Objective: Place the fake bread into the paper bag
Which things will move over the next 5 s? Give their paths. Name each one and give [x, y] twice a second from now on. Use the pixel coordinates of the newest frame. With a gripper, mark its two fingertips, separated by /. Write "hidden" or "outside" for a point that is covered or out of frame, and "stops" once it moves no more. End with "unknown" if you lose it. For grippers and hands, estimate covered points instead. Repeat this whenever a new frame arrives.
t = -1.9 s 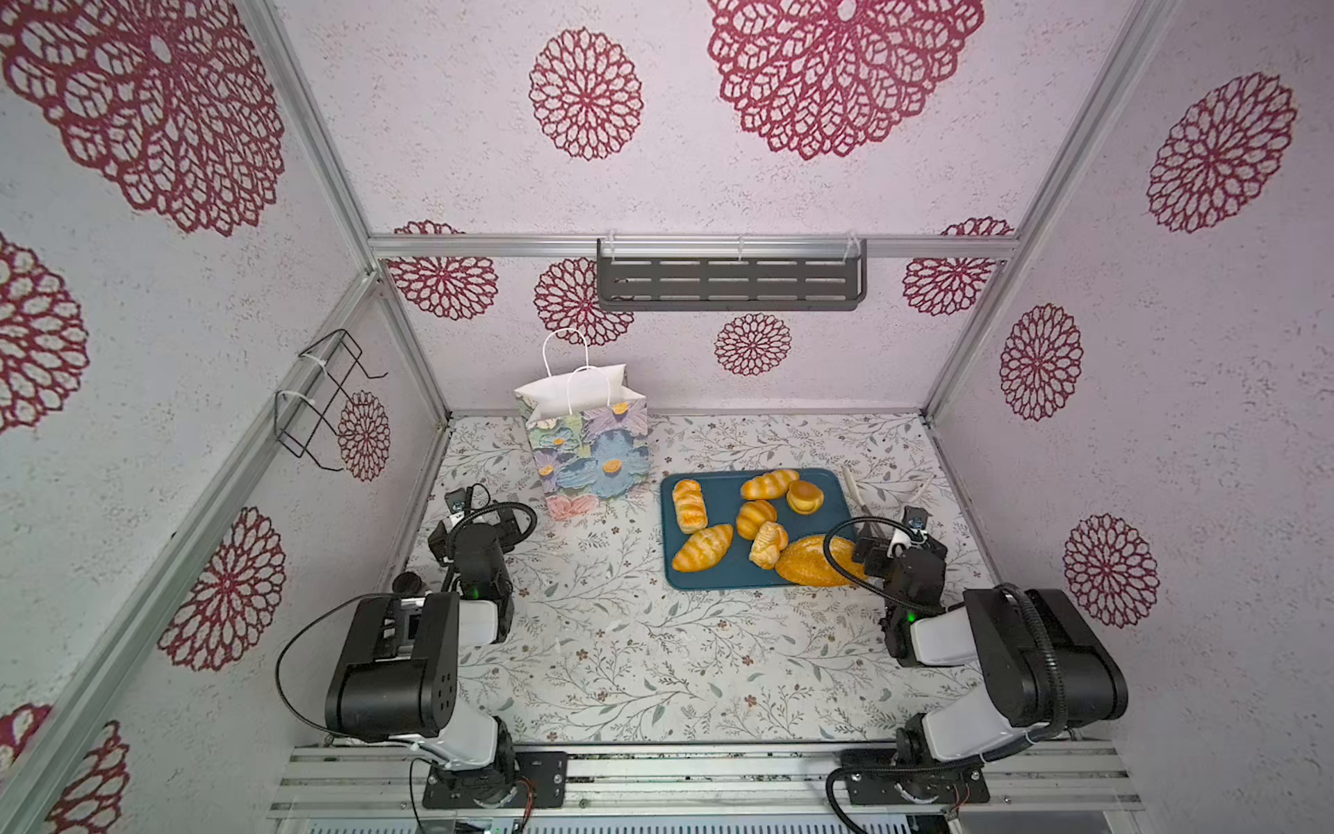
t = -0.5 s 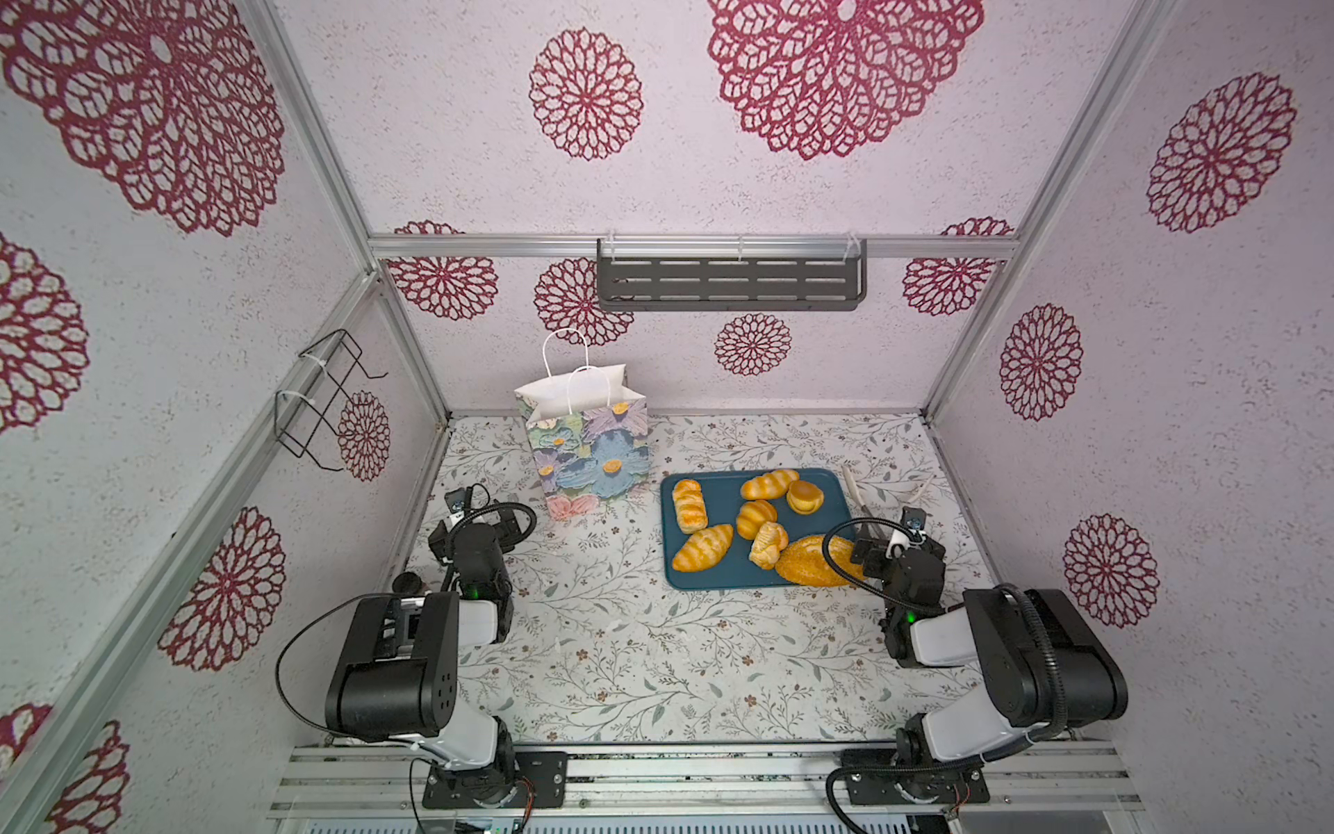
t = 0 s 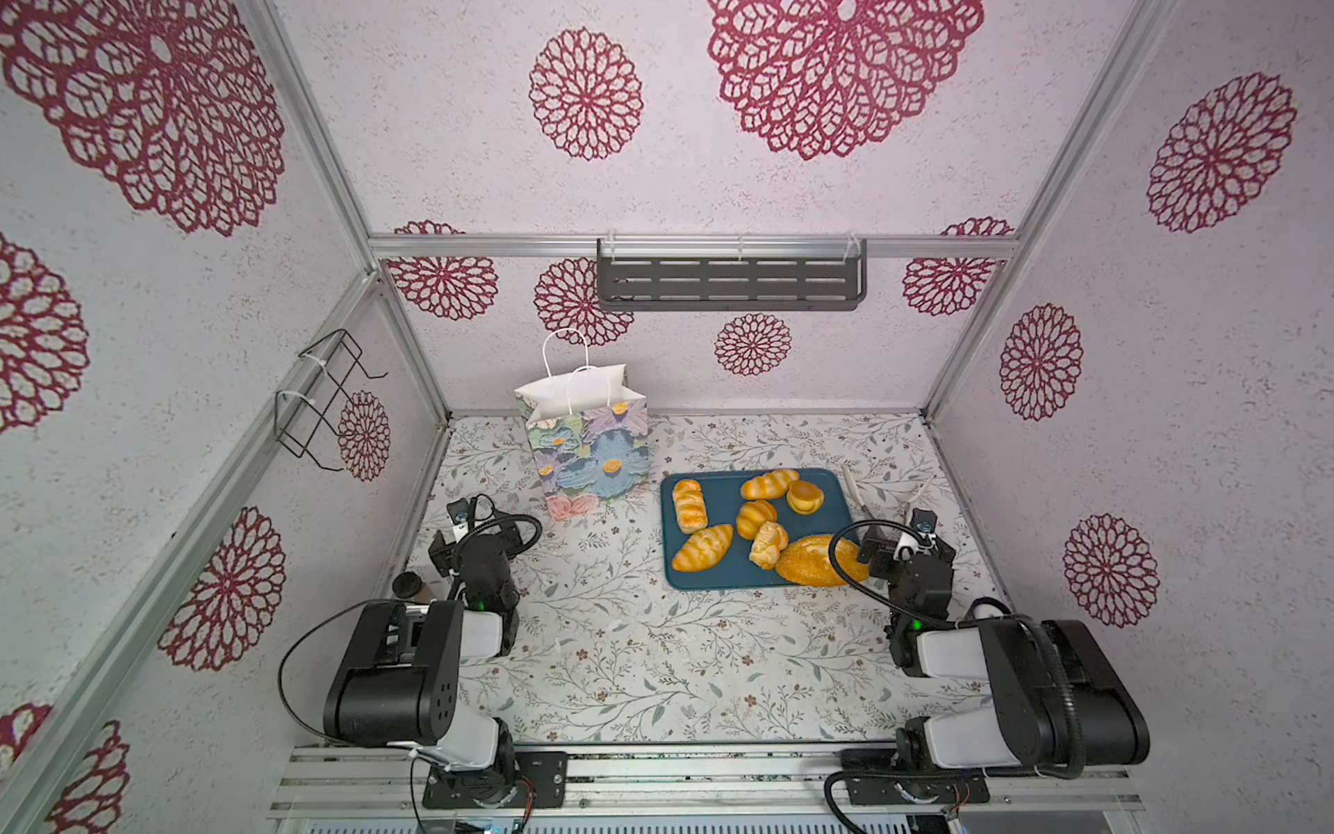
robot's left gripper: [440, 534]/[491, 512] [403, 514]/[453, 476] [404, 475]/[453, 433] [431, 430]/[481, 392] [471, 409]/[520, 379] [494, 422]/[542, 399] [500, 423]/[537, 406] [522, 410]/[524, 409] [522, 410]/[524, 409] [526, 416]/[528, 415] [529, 432]/[530, 432]
robot's right gripper: [874, 524]/[929, 535] [880, 495]/[936, 508] [877, 481]/[933, 494] [869, 498]/[923, 511] [873, 497]/[929, 511] stops

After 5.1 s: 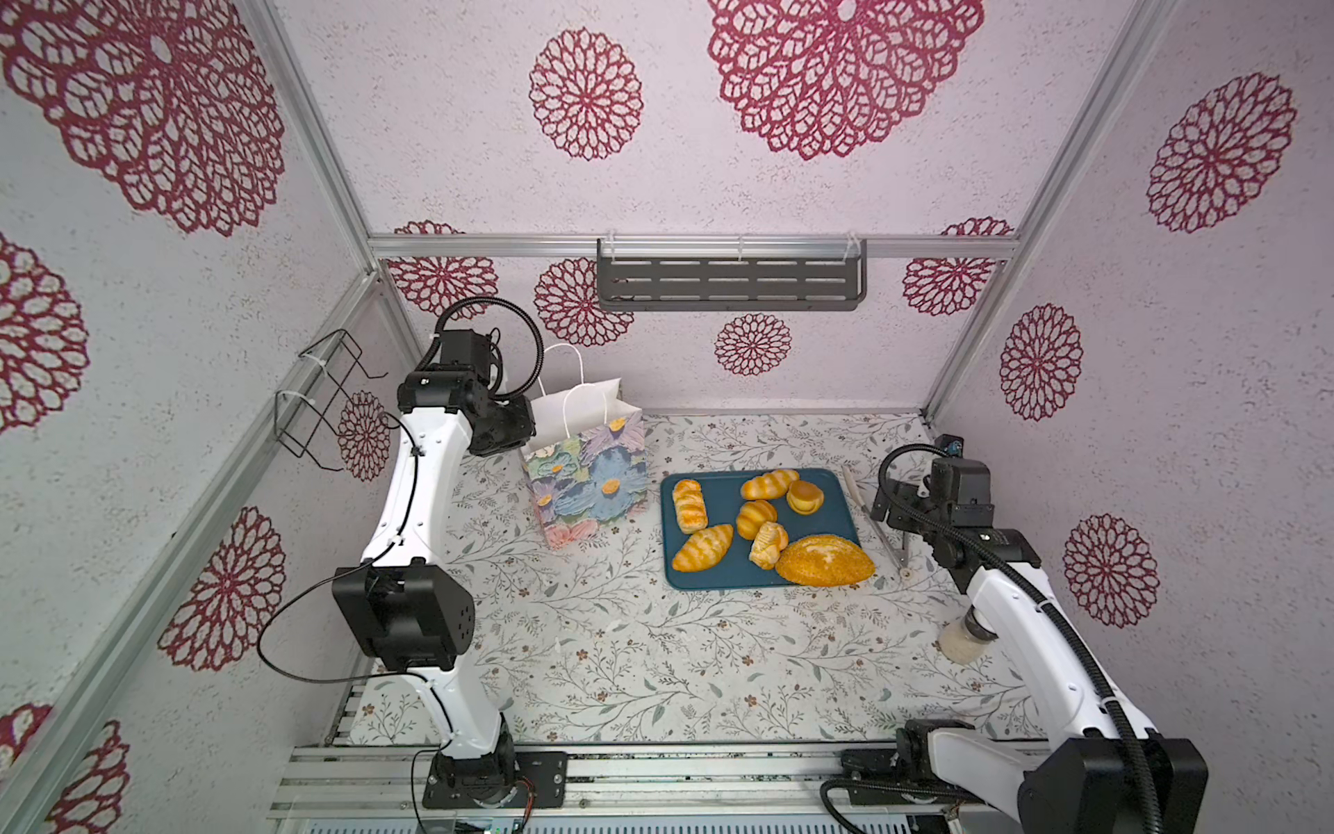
white-tipped tongs: [878, 517] [878, 517] [878, 517] [878, 517] [878, 517] [878, 517] [878, 517] [878, 516] [881, 514] [888, 505] [897, 493]
robot's right gripper: [881, 491]/[939, 505] [880, 486]/[939, 496] [869, 510]/[926, 514] [869, 521]/[924, 523] [871, 540]/[924, 540] [870, 532]/[922, 530] [868, 522]/[918, 522] [867, 523]/[912, 524] [865, 519]/[910, 521] [870, 516]/[904, 519] [882, 485]/[917, 490]

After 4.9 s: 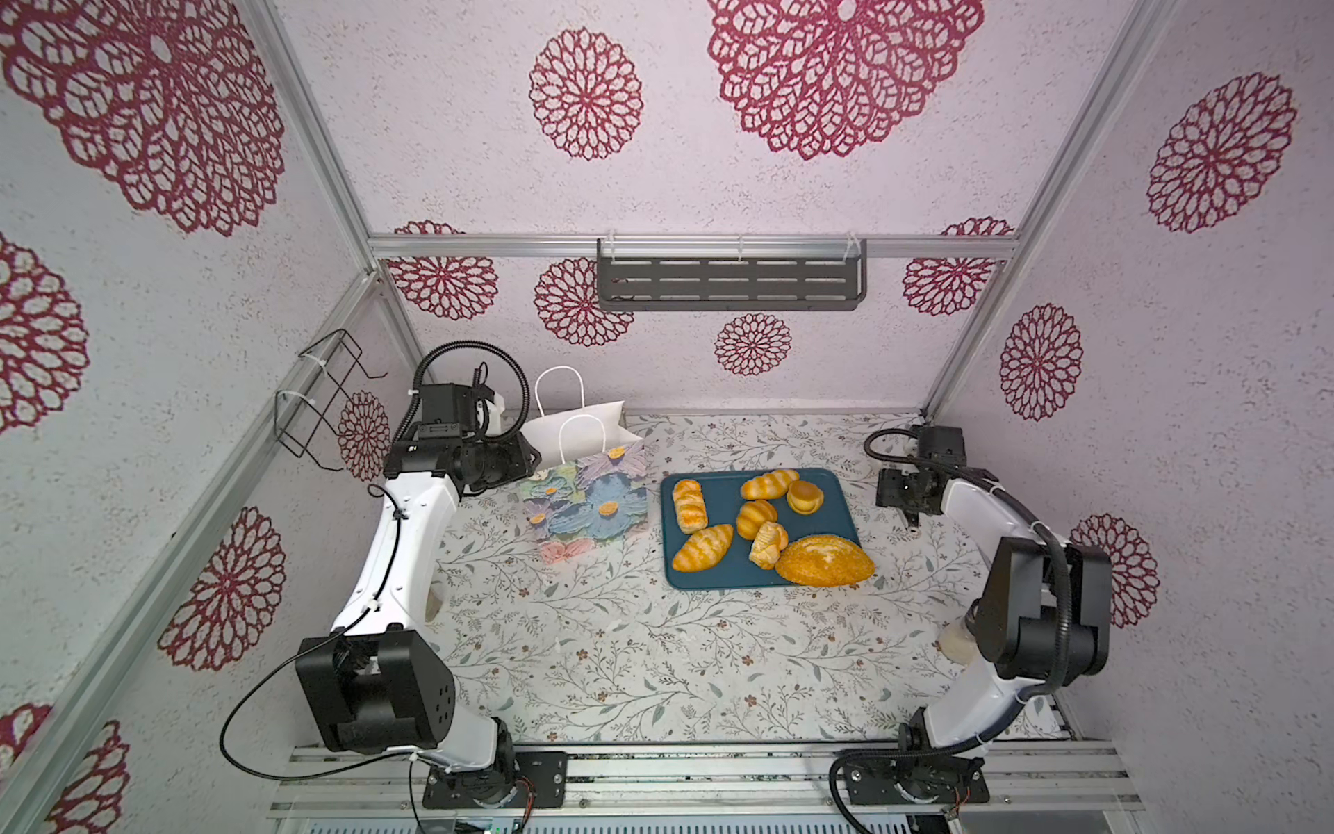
white-tipped tongs: [898, 492] [893, 497] [875, 510] [861, 535] [837, 550] [800, 554] [780, 555] [776, 557] [775, 561] [781, 557] [784, 545]
robot's right gripper: [880, 491]/[915, 496] [875, 496]/[910, 504] [853, 516]/[889, 524] [839, 548]/[874, 555] [821, 565]/[853, 573] [783, 566]/[813, 571] [766, 565]/[795, 570] [761, 568]/[788, 573] [761, 574]/[780, 577] [766, 569]/[777, 571] [766, 554]/[778, 557]

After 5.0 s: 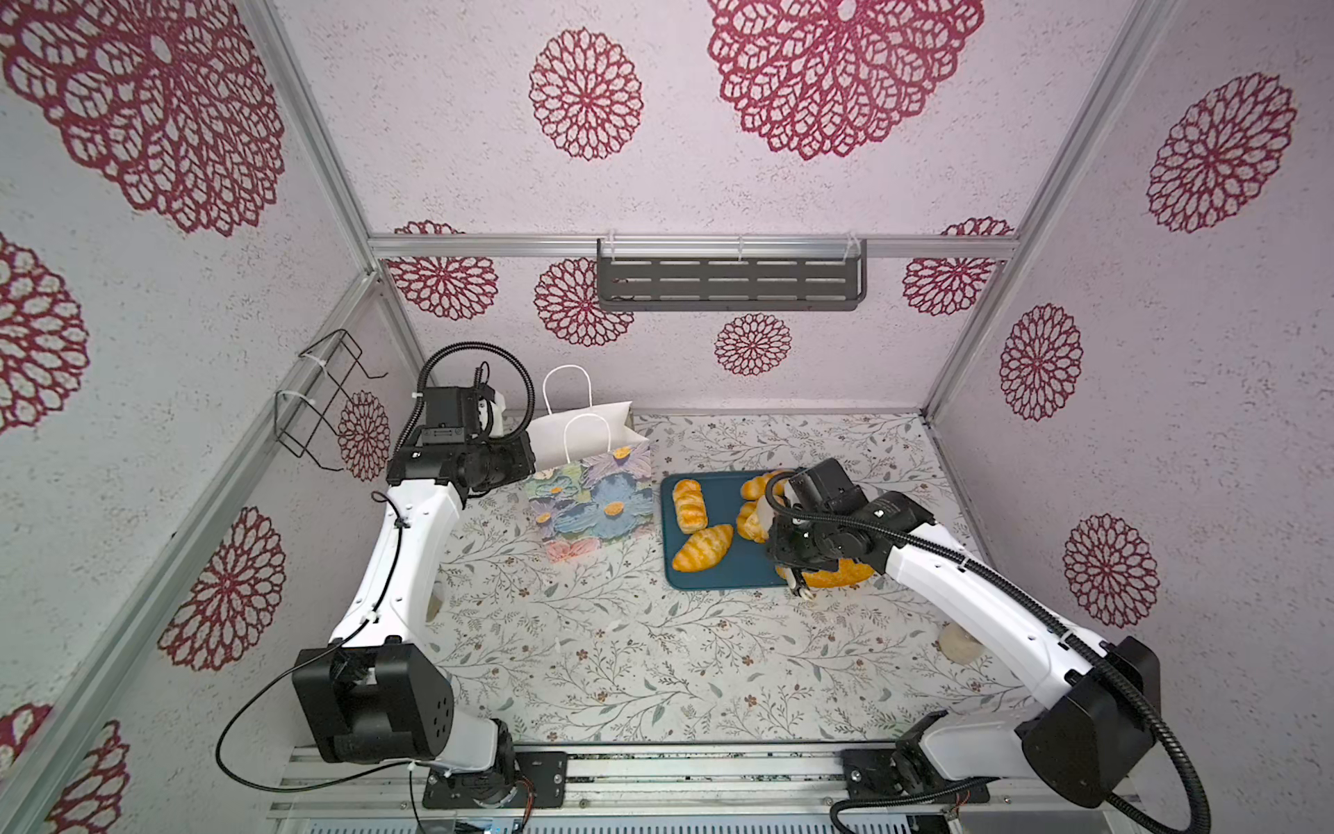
white-tipped tongs: [784, 544] [775, 517] [764, 501] [756, 493] [738, 460] [696, 438] [663, 440] [654, 436] [646, 424] [636, 436] [632, 445]
pale bread roll: [761, 519] [750, 488] [738, 471] [727, 460] [704, 423] [657, 399] [621, 404] [612, 399] [609, 387] [600, 398] [598, 408]
robot's right gripper: [766, 552]/[777, 554] [758, 526]/[769, 527] [747, 509]/[758, 511] [738, 507]/[748, 509] [719, 472]/[729, 473] [675, 447]/[685, 447] [641, 457]/[651, 456] [632, 457]/[643, 455] [632, 431]/[643, 430] [620, 445]/[631, 444] [614, 457]/[625, 457]

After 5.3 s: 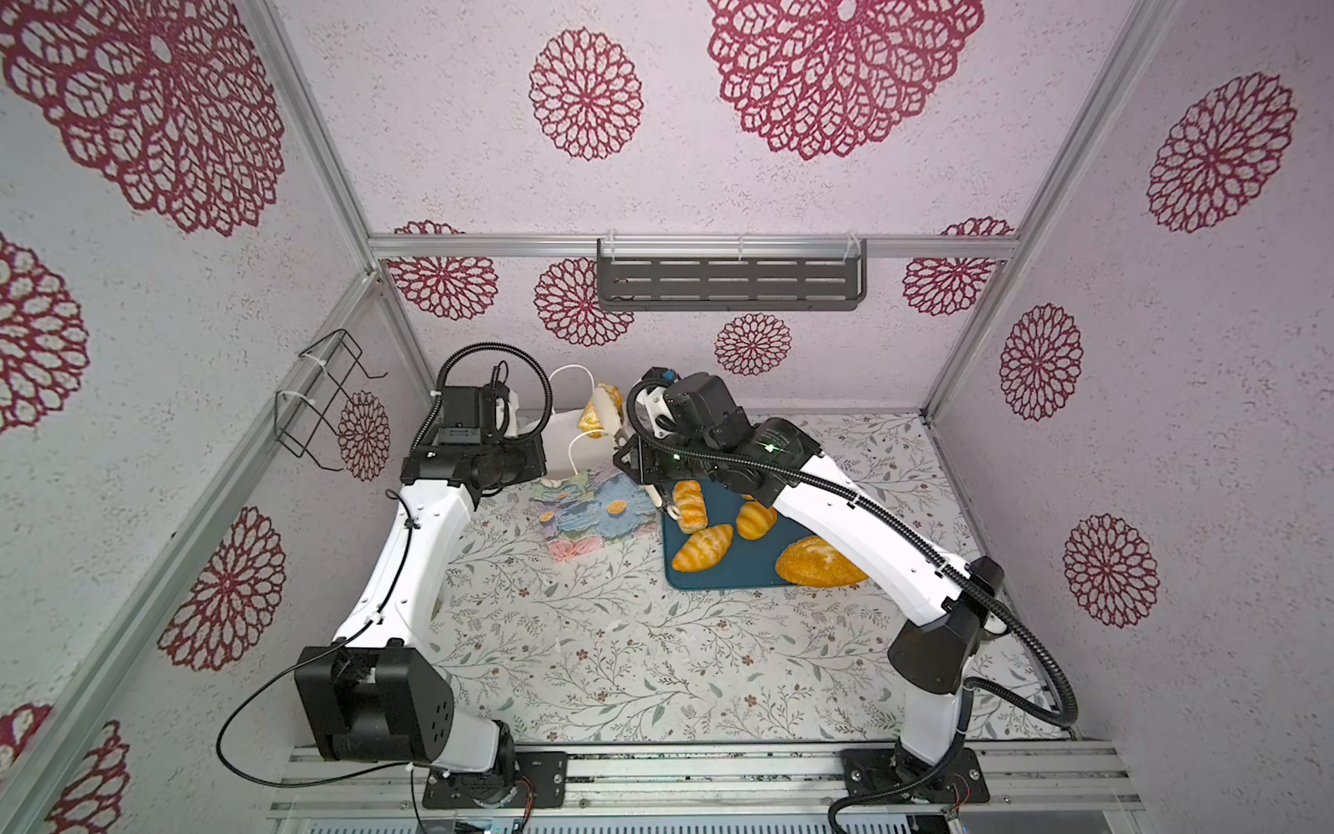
white-tipped tongs: [632, 448] [627, 454] [632, 445] [660, 438] [726, 459] [781, 494] [806, 527] [835, 560] [837, 585] stops
robot's right gripper: [615, 461]/[626, 460] [607, 469]/[628, 468] [612, 460]/[634, 460] [635, 440]/[657, 440] [713, 475]/[733, 476] [761, 499]/[780, 504] [783, 532]/[804, 538] [817, 567]/[839, 578] [816, 601]/[840, 613] [812, 595]/[836, 610] [809, 585]/[832, 600]

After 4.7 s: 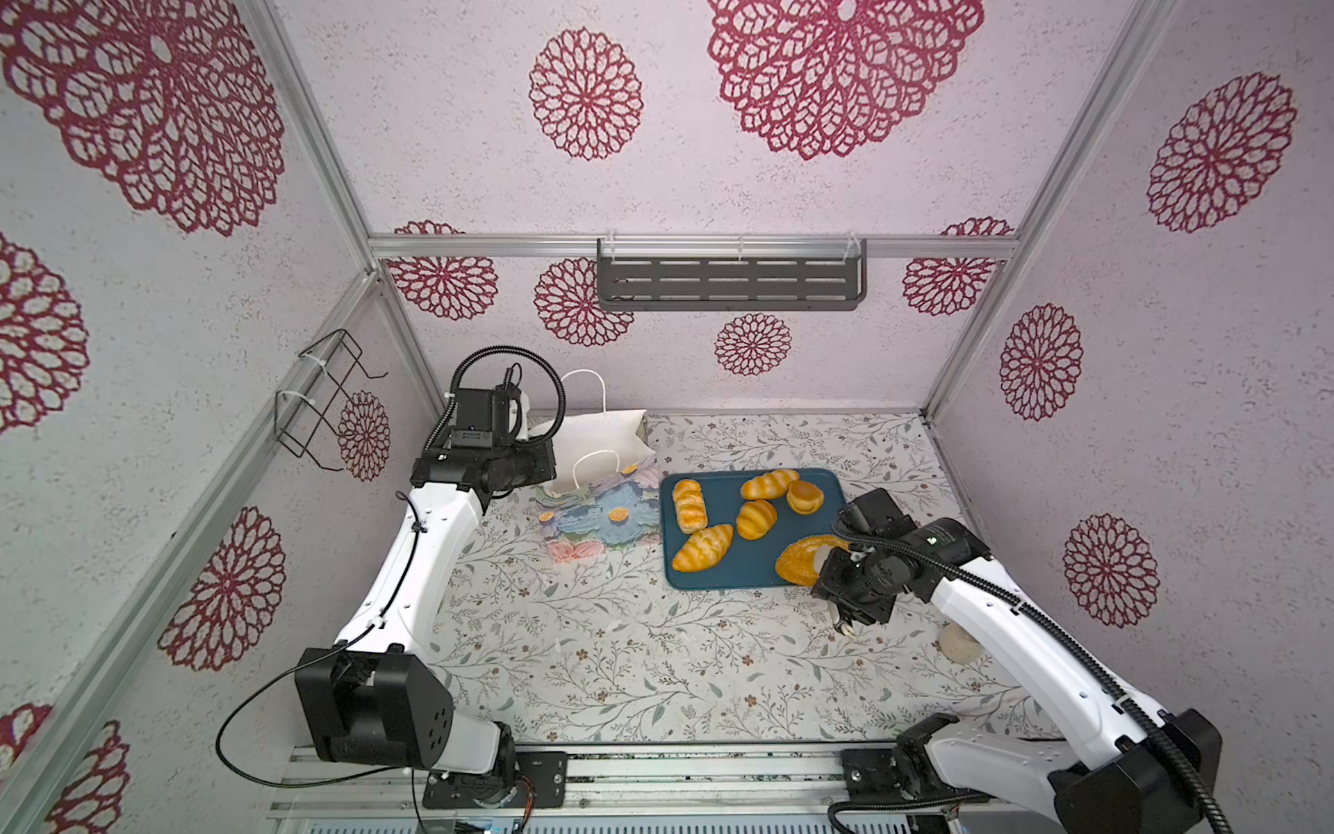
white-tipped tongs: [832, 584] [827, 573] [827, 567] [833, 565] [834, 561] [838, 555] [853, 546] [859, 546] [859, 554] [854, 553] [845, 547]
large oval bread loaf: [823, 561] [823, 561] [823, 559] [819, 552] [814, 546] [809, 542] [809, 542] [809, 542] [809, 542] [799, 545] [782, 549]
robot's right gripper: [814, 593]/[838, 608] [807, 585]/[831, 600] [808, 580]/[831, 594] [812, 582]/[826, 591] [813, 578]/[823, 585] [803, 562]/[812, 569] [827, 545]/[838, 546] [851, 567]/[862, 567] [850, 573]/[861, 574] [832, 584]/[843, 585] [799, 591]/[810, 592]

